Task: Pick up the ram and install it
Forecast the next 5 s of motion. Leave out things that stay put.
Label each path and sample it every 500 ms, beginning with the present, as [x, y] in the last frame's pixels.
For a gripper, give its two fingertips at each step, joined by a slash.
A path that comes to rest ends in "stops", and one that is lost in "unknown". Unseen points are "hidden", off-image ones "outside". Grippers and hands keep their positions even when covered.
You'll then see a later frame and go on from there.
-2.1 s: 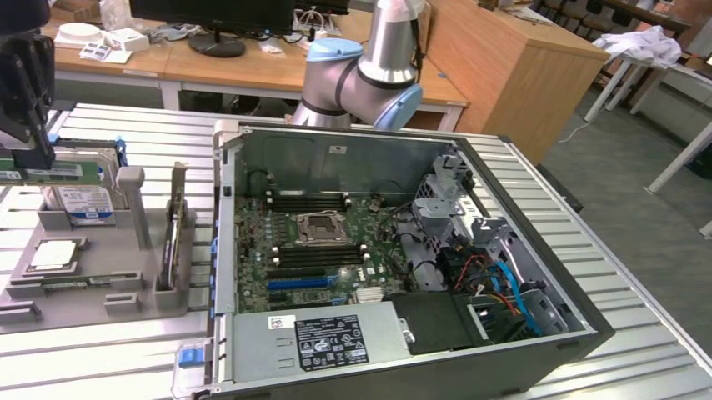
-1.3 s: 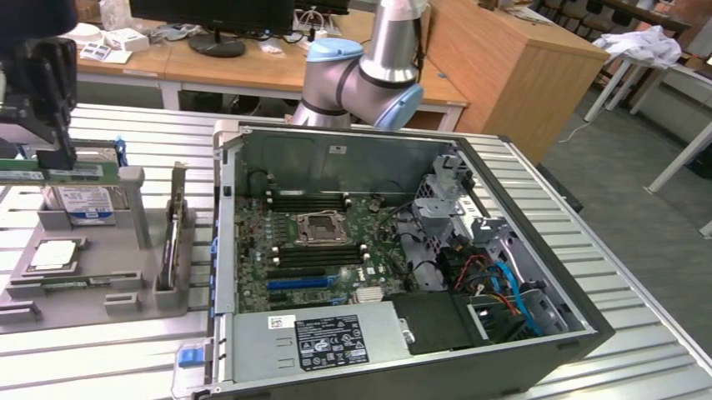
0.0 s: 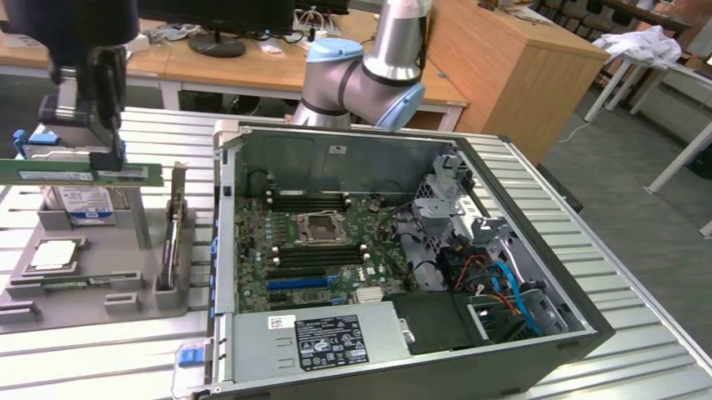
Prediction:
green RAM stick: [75, 173] [94, 173] [111, 174] [129, 174] [148, 174] [165, 175] [182, 175] [199, 175] [216, 176] [235, 177] [253, 177]
gripper: [109, 164]/[109, 165] [126, 165]/[126, 165] [143, 165]/[143, 166] [161, 166]/[161, 167] [178, 166]/[178, 167] [195, 167]/[195, 168] [210, 167]/[210, 168] [227, 168]/[227, 169] [244, 168]/[244, 169] [261, 169]/[261, 170] [278, 170]/[279, 170]

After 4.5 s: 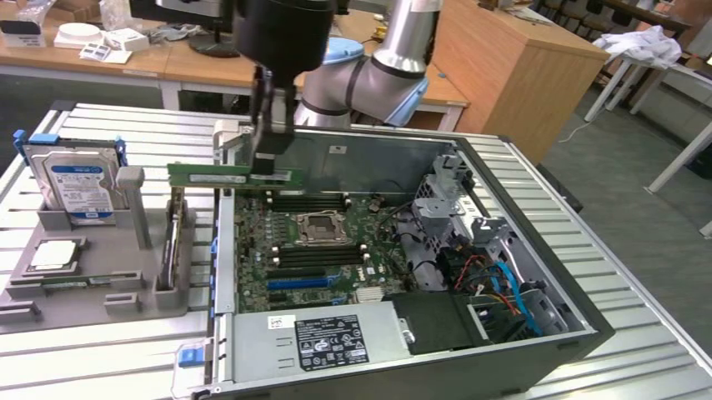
green RAM stick: [235, 177] [253, 177] [270, 177] [287, 177] [304, 178] [320, 179] [334, 180] [343, 179] [344, 176] [345, 173] [345, 170]
gripper: [261, 169]/[261, 170] [278, 170]/[279, 170] [296, 170]/[296, 171] [312, 171]/[312, 172] [328, 171]/[328, 172] [343, 172]/[344, 173] [358, 172]/[358, 173] [370, 173]/[371, 174] [372, 173]/[372, 174] [370, 169]/[370, 169] [367, 162]/[367, 163]

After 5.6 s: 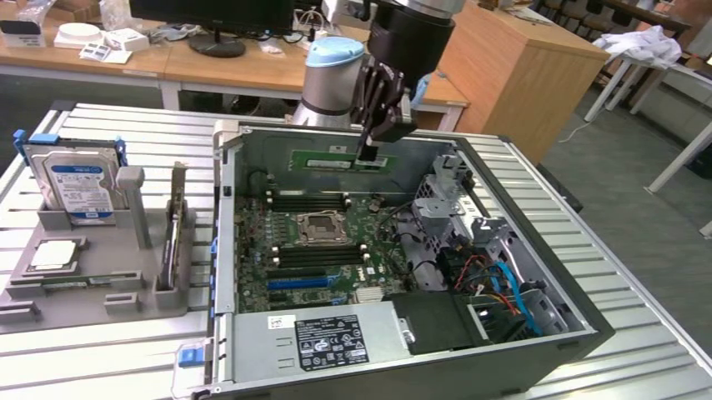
green RAM stick: [343, 162] [340, 157] [339, 155] [338, 153] [338, 157] [337, 160] [336, 164] [336, 168] [334, 173] [333, 178] [330, 183]
gripper: [364, 156]/[364, 157] [361, 151]/[361, 152] [359, 147]/[359, 148] [359, 147]/[359, 148] [358, 149]/[359, 150] [357, 152]/[358, 153] [356, 157]/[356, 157] [355, 162]/[355, 162] [353, 167]/[353, 168] [352, 173]/[352, 173] [350, 178]/[350, 179]

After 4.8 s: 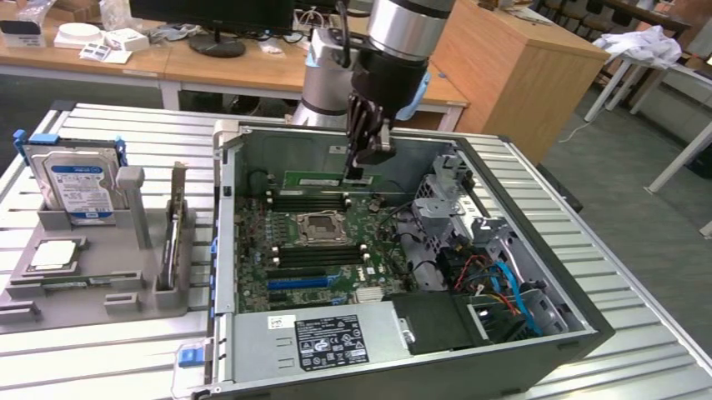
green RAM stick: [332, 181] [329, 186] [328, 189] [329, 191] [329, 192] [330, 194] [330, 195] stops
gripper: [351, 176]/[351, 176] [349, 181]/[350, 181] [348, 184]/[349, 185] [348, 187]/[348, 187] [347, 189]/[347, 190] stops

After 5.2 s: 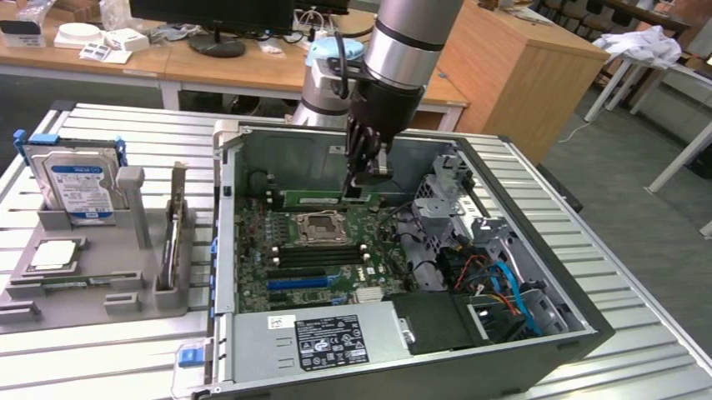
green RAM stick: [330, 200] [330, 201] [330, 203] [329, 205] [328, 206] [328, 208] [327, 210] [327, 212] [327, 214] stops
gripper: [350, 194]/[350, 194] [349, 196]/[349, 196] [348, 198]/[349, 198] [348, 200]/[348, 200] [347, 201]/[348, 202] [347, 203]/[347, 203] [347, 204]/[347, 205] [346, 206]/[346, 207] [345, 209]/[346, 209] stops

